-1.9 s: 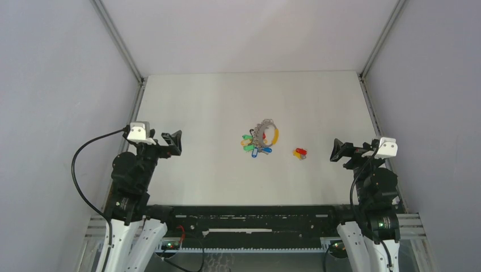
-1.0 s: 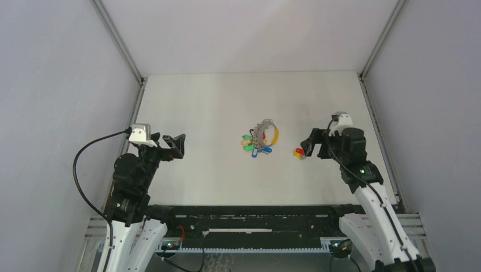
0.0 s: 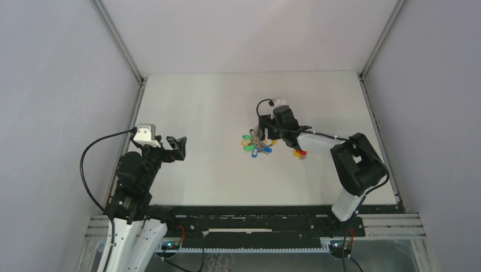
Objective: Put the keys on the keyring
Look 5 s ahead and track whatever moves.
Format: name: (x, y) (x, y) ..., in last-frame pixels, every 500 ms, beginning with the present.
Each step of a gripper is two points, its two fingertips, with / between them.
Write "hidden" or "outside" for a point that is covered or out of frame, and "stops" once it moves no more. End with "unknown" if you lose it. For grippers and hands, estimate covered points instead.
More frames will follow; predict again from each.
metal keyring with colored tagged keys: (262, 137) (262, 137) (260, 139) (257, 151) (253, 164) (247, 165) (245, 164) (243, 160) (242, 157) (241, 156) (235, 153)
robot's left gripper: (163, 135)/(185, 137) (163, 136)/(185, 137) (163, 136)/(185, 137) (177, 139)/(197, 140) (194, 145)/(209, 143) (211, 149)/(224, 146) (221, 151)/(230, 147) (223, 154)/(230, 149) (230, 153)/(234, 148) (233, 149)/(233, 149) (227, 148)/(227, 148)
robot's right gripper: (258, 134)/(274, 131) (254, 130)/(267, 129) (254, 133)/(262, 132) (249, 150)/(254, 148) (243, 166)/(246, 162) (239, 171)/(241, 166) (237, 170)/(239, 164) (235, 163)/(238, 158) (233, 160)/(236, 155) (232, 160)/(235, 155) (236, 160)/(244, 149)

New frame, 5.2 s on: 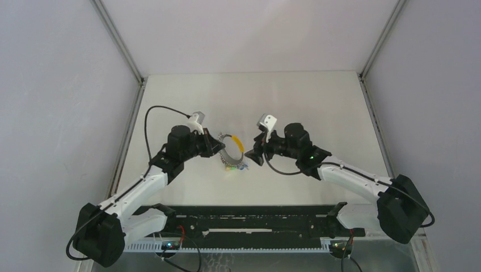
metal keyring with colored tagged keys: (232, 152) (228, 157) (227, 160) (226, 164) (231, 162) (235, 152) (232, 146) (230, 145) (228, 146) (225, 147) (223, 148)
robot's left gripper: (224, 145)/(224, 145) (222, 146)/(222, 146) (225, 156)/(225, 156) (228, 158)/(228, 158) (216, 141)/(225, 151) (211, 147)/(226, 148) (219, 149)/(226, 139) (220, 149)/(221, 136) (222, 145)/(221, 132) (223, 143)/(222, 135) (222, 142)/(221, 136)
robot's right gripper: (245, 154)/(254, 140) (248, 154)/(253, 139) (238, 157)/(238, 144) (230, 157)/(230, 155) (236, 152)/(236, 151) (243, 144)/(243, 143) (239, 139)/(239, 139) (235, 140)/(236, 140) (232, 144)/(233, 144) (232, 146)/(233, 145) (232, 151)/(233, 150)

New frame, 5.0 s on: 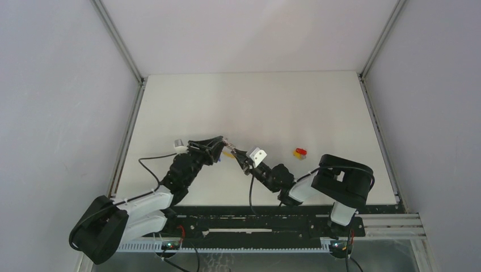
robot's left gripper: (222, 142)/(221, 136) (220, 143)/(220, 139) (230, 148)/(230, 145) (232, 145)/(231, 142) (229, 144)/(230, 141) (225, 143)/(227, 141) (224, 139)/(227, 138) stops
robot's right gripper: (232, 151)/(233, 150) (228, 164)/(232, 159) (237, 163)/(242, 156) (241, 167)/(244, 161) (237, 166)/(240, 162) (230, 166)/(231, 164) (229, 166)/(231, 162) (230, 165)/(232, 161) (228, 162)/(230, 160) (225, 160)/(227, 157) (226, 159)/(227, 157)

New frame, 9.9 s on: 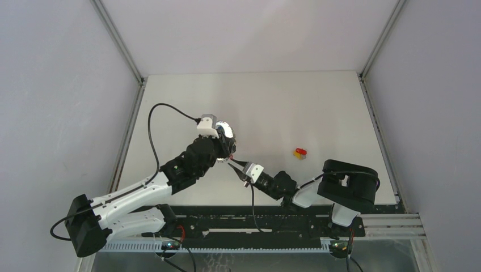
metal keyring with colored tagged keys: (225, 142) (225, 142) (225, 142) (225, 142) (225, 143) (222, 149) (221, 160) (225, 166) (228, 166) stops
robot's left gripper: (229, 139)/(233, 139) (229, 139)/(233, 139) (230, 140)/(234, 140) (230, 140)/(234, 140) (231, 140)/(234, 139) (228, 144)/(231, 144) (224, 156)/(232, 153) (215, 156)/(226, 151) (213, 152)/(225, 156) (227, 152)/(234, 157) (235, 158)/(239, 162)
robot's right gripper: (228, 162)/(230, 159) (227, 162)/(229, 160) (226, 160)/(228, 158) (227, 159)/(228, 157) (228, 157)/(228, 156) (231, 159)/(231, 159) (233, 162)/(233, 162) (237, 159)/(237, 158) (242, 156)/(242, 156) stops

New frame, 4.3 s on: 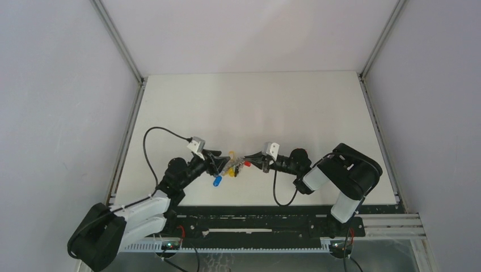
metal keyring with colored tagged keys: (231, 167) (230, 167) (230, 167) (230, 168) (230, 168) (230, 168) (230, 169) (228, 169) (226, 171) (223, 172) (220, 173)
robot's left gripper: (222, 152)/(229, 156) (234, 157)/(239, 162) (237, 158)/(240, 162) (242, 161)/(242, 162) (240, 163)/(241, 164) (242, 165)/(242, 165) (242, 167)/(242, 167) (239, 165)/(239, 165) (241, 165)/(241, 165) (237, 167)/(237, 167) (231, 171)/(231, 171)

